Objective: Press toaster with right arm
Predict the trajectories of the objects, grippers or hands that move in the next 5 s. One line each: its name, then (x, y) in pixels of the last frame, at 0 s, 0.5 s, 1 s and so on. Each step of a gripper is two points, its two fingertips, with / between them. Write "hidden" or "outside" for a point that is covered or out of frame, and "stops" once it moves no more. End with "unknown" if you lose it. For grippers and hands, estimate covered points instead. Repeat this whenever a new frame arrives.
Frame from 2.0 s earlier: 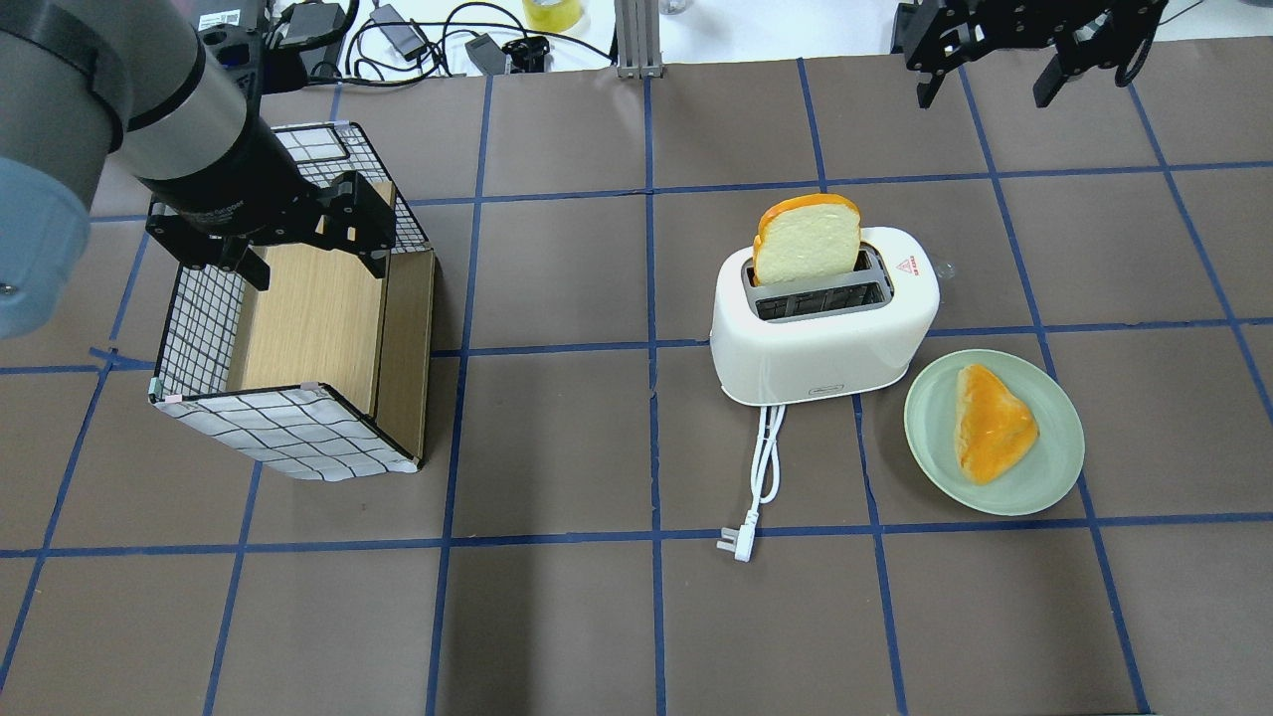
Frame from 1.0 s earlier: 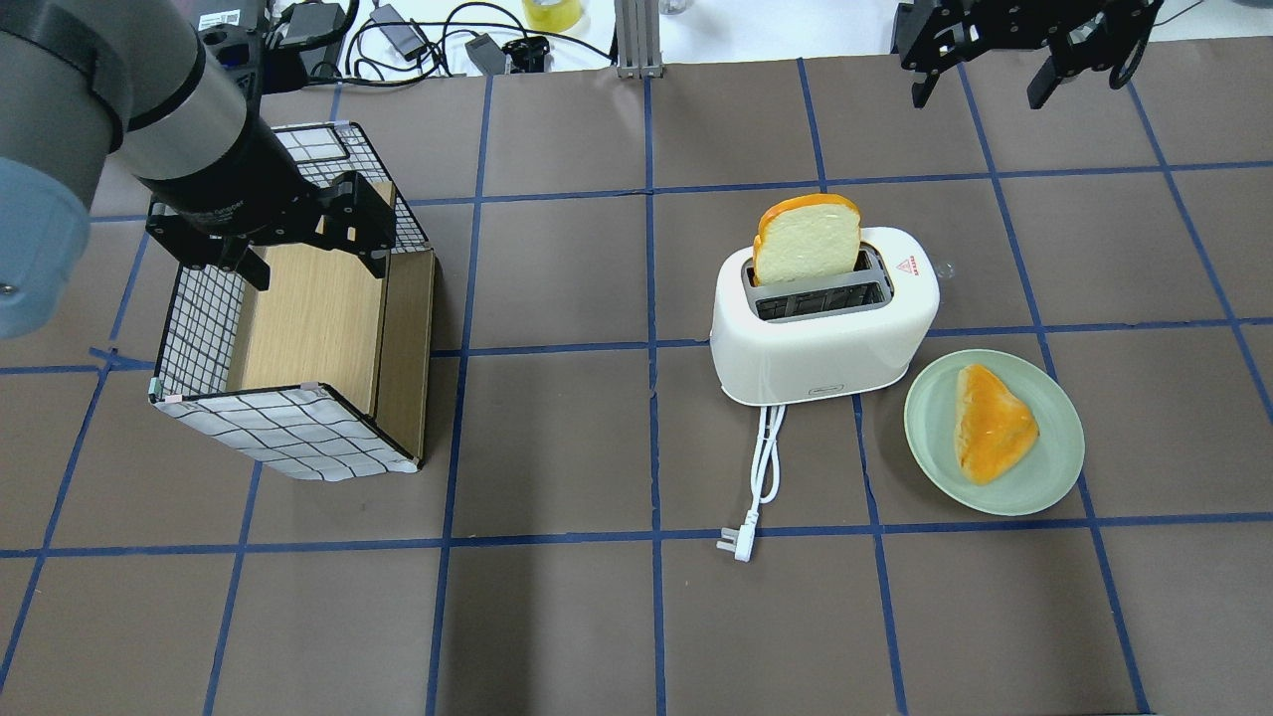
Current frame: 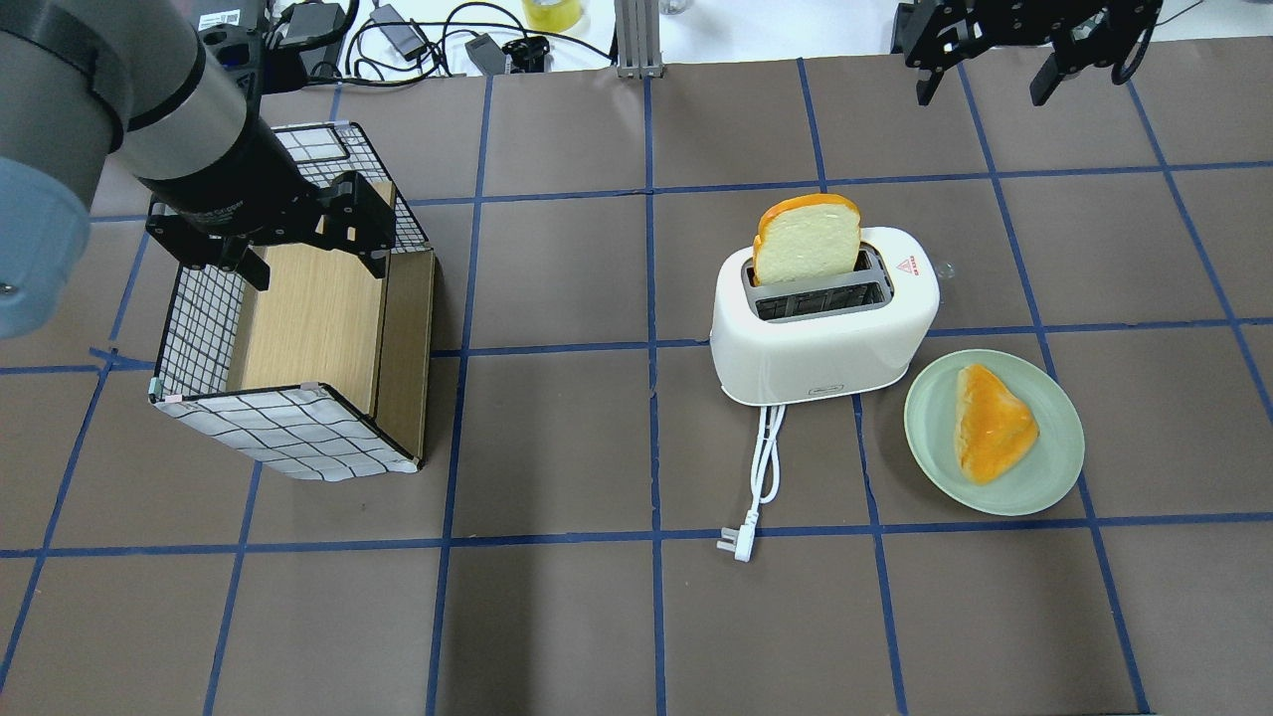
robot's right gripper: (927, 97)/(1032, 97) (934, 96)/(1025, 96) (972, 102)/(985, 102) (979, 103)/(980, 103) (1050, 121)/(1050, 121) (1043, 172)/(1044, 172) (992, 221)/(992, 221) (963, 238)/(963, 238) (949, 251)/(949, 251) (944, 261)/(944, 261) (941, 265)/(941, 266)

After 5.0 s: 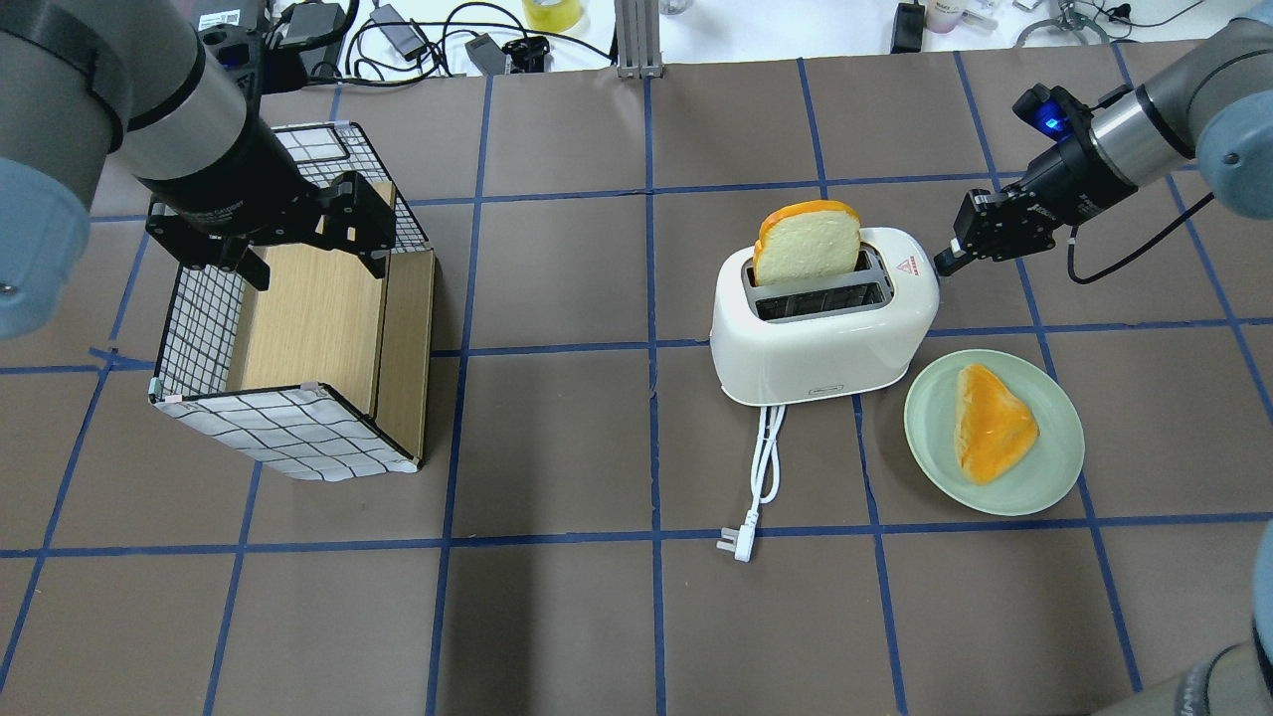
bread slice with orange crust: (808, 251) (808, 274) (810, 289) (813, 292) (812, 268) (806, 254) stops
robot's right gripper: (940, 266)/(941, 266) (931, 282)/(931, 282) (923, 296)/(923, 296) (927, 291)/(927, 292) (940, 278)/(940, 278) (957, 256)/(957, 256) (1007, 223)/(1008, 223) (1068, 200)/(1069, 200) (1016, 204)/(1016, 204) (954, 209)/(955, 209) (927, 180)/(1002, 183)

